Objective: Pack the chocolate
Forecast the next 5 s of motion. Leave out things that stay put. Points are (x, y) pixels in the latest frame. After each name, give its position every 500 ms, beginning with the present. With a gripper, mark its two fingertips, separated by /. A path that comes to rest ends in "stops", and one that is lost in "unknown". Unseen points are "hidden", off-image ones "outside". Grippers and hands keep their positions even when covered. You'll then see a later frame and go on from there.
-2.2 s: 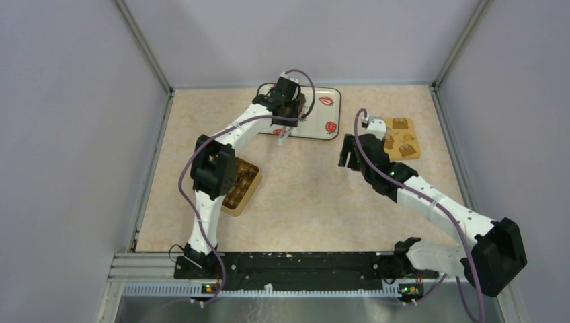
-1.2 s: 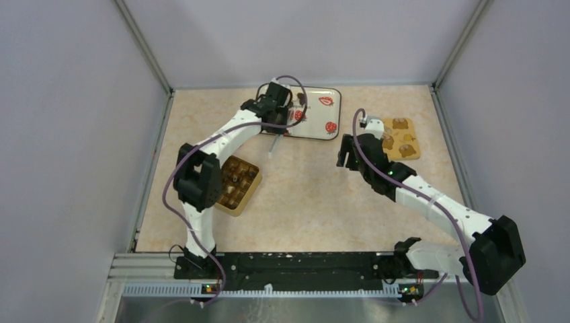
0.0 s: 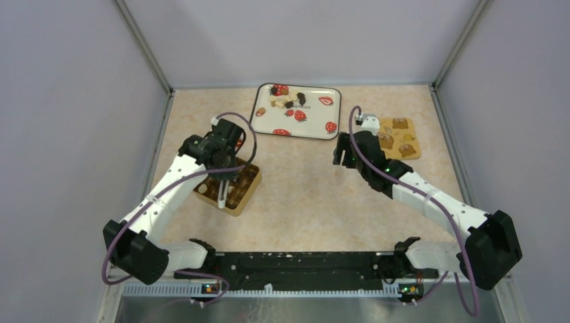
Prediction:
metal tongs: (225, 181) (225, 181) (226, 181) (227, 178) (226, 165) (243, 133) (256, 120) (259, 124) (261, 123) (260, 127) (251, 150)
round light brown chocolate: (262, 111) (262, 111) (262, 111) (262, 111) (262, 111) hidden hidden hidden hidden hidden (280, 118)
robot's left gripper: (223, 178)/(227, 178) (224, 178)/(228, 178) (224, 178)/(231, 178) (223, 178)/(232, 178) (223, 175)/(230, 174) (243, 119)/(248, 119) (255, 122)/(264, 122) (254, 121)/(264, 121) (257, 122)/(264, 121) (260, 122)/(266, 122) (252, 123)/(256, 123)

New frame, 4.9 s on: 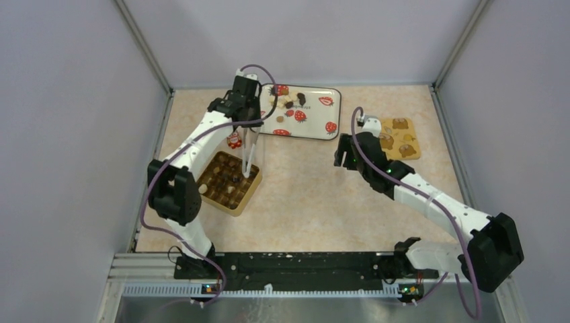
metal tongs: (249, 150) (260, 150) (265, 150) (265, 150) (263, 149) (268, 152) (297, 167) (291, 172) stops
robot's left gripper: (254, 123)/(258, 123) (244, 125)/(254, 124) (247, 139)/(260, 137) (255, 150)/(264, 148) (258, 153)/(261, 152) (256, 139)/(256, 139) (291, 179)/(291, 179) (279, 174)/(290, 177) (291, 161)/(306, 163) (293, 166)/(310, 167) (294, 168)/(311, 170)
robot's right gripper: (336, 153)/(355, 154) (338, 153)/(356, 155) (338, 153)/(357, 155) (340, 152)/(358, 154) (340, 152)/(358, 154) (340, 153)/(358, 155) (361, 146)/(380, 151) (397, 143)/(412, 154) (400, 105)/(415, 116) (403, 105)/(420, 115) (397, 116)/(413, 126)

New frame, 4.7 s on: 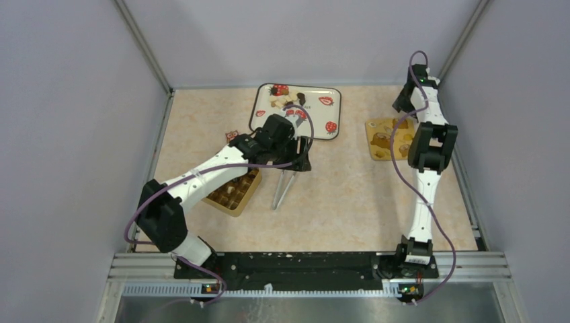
yellow bear-print lid: (394, 139) (391, 140) (381, 154) (365, 165) (348, 168) (345, 169) (344, 169) (343, 169) (345, 170) (351, 178) (353, 185)
robot's left gripper: (294, 166)/(310, 168) (293, 170)/(310, 172) (293, 172)/(310, 174) (299, 171)/(315, 173) (306, 181)/(322, 182) (313, 180)/(328, 181) (315, 174)/(331, 175) (315, 162)/(331, 163) (316, 160)/(332, 161) (324, 168)/(338, 167) (337, 169)/(347, 164)
robot's right gripper: (400, 113)/(417, 122) (395, 119)/(412, 128) (391, 132)/(407, 142) (381, 148)/(396, 159) (358, 163)/(373, 174) (370, 157)/(388, 168) (366, 165)/(383, 176) (362, 165)/(377, 176) (365, 163)/(380, 174) (364, 155)/(376, 167) (361, 155)/(372, 167)

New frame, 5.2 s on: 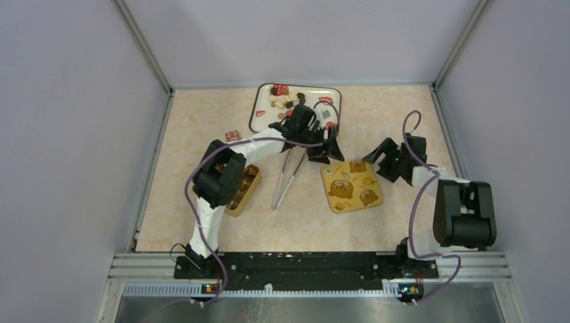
yellow bear-print lid: (352, 186) (350, 186) (346, 189) (341, 189) (339, 173) (351, 173) (346, 169) (330, 155) (305, 139) (291, 143) (284, 143)
robot's left gripper: (331, 162)/(344, 159) (320, 182)/(337, 179) (321, 183)/(337, 179) (321, 176)/(336, 172) (319, 168)/(334, 165) (330, 188)/(344, 184) (320, 174)/(334, 170) (285, 160)/(298, 155) (277, 168)/(286, 161) (279, 158)/(282, 155) (278, 150)/(278, 149)
robot's right gripper: (365, 159)/(377, 171) (368, 170)/(382, 182) (359, 181)/(371, 194) (354, 187)/(364, 201) (358, 167)/(361, 178) (354, 166)/(355, 174) (357, 172)/(358, 172) (338, 150)/(338, 151) (313, 140)/(313, 140) (305, 140)/(305, 141) (306, 140)/(302, 147)

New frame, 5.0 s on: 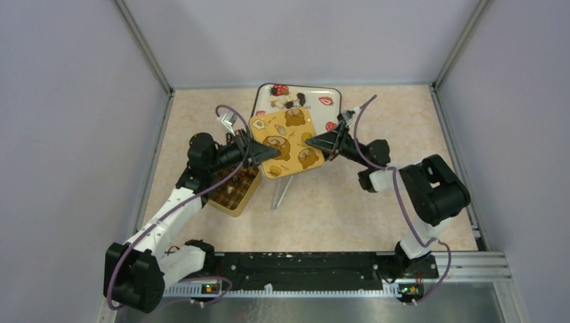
yellow bear-print lid: (287, 143) (249, 151) (220, 160) (224, 169) (223, 175) (220, 181) (222, 186) stops
robot's left gripper: (279, 151)/(279, 150) (244, 147)/(245, 145) (227, 167)/(228, 166) (231, 173)/(231, 172) (229, 180)/(230, 179) (225, 188)/(225, 187) (220, 208)/(222, 191) (215, 220)/(217, 197) (209, 220)/(213, 196) (207, 216)/(216, 192) (209, 208)/(219, 185)
robot's right gripper: (305, 140)/(302, 145) (319, 141)/(316, 152) (315, 145)/(316, 155) (314, 149)/(315, 159) (314, 151)/(315, 161) (314, 151)/(315, 161) (313, 152)/(315, 162) (311, 154)/(313, 164) stops

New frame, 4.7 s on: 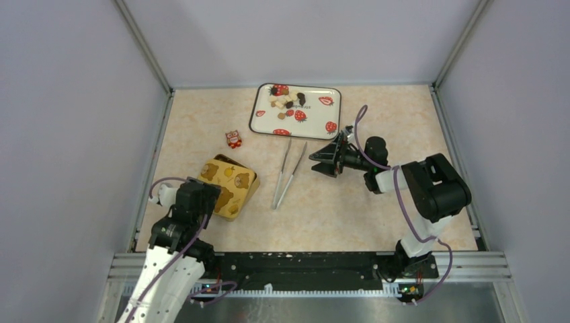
robot's left gripper: (208, 210)/(217, 187) (207, 210)/(217, 187) (207, 211)/(217, 188) (208, 207)/(220, 185) (207, 204)/(219, 182) (200, 207)/(214, 185) (191, 195)/(208, 174) (191, 201)/(205, 179) (197, 198)/(211, 177) stops
robot's right gripper: (309, 157)/(311, 167) (309, 157)/(311, 167) (309, 157)/(310, 167) (309, 157)/(310, 167) (306, 159)/(308, 169) (274, 145)/(286, 146) (261, 160)/(269, 159) (248, 159)/(257, 157) (245, 161)/(253, 159) (243, 165)/(251, 162) (241, 167)/(249, 165)

